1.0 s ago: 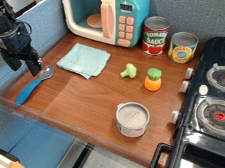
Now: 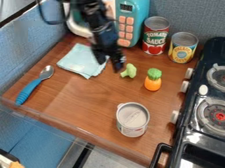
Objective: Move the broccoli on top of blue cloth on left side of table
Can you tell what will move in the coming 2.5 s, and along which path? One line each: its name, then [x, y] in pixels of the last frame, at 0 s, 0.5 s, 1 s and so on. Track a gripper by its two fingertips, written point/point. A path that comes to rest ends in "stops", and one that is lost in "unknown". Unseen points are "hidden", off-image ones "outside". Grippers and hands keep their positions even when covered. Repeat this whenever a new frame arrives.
green toy broccoli: [129, 71] [129, 71] [125, 68] [115, 61] [103, 57] [86, 57]
black robot gripper: [102, 64]/[117, 72] [114, 69]/[128, 77] [117, 69]/[131, 77] [108, 62]/[121, 70] [95, 58]/[109, 65] [79, 58]/[92, 65]

